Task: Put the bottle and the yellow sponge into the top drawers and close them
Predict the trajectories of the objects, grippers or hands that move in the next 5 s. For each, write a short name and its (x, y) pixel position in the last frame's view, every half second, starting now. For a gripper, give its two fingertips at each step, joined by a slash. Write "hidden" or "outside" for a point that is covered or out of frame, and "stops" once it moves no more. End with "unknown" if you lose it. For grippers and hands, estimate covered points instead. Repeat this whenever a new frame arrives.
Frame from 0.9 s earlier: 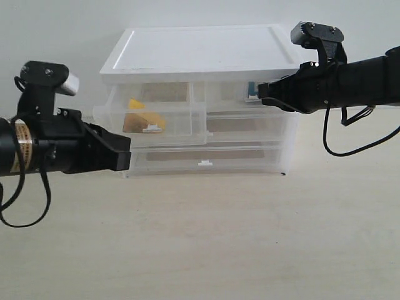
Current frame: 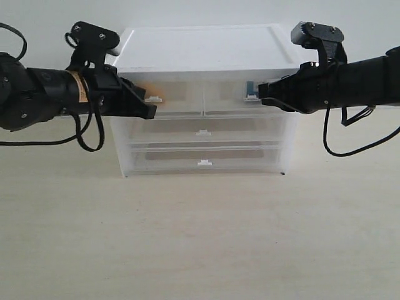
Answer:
robot's left gripper: (142, 91)/(144, 92) (82, 78)/(84, 79) outside outside outside outside outside outside outside stops
robot's right gripper: (263, 97)/(263, 97) (277, 71)/(277, 71) outside outside outside outside outside outside outside outside outside

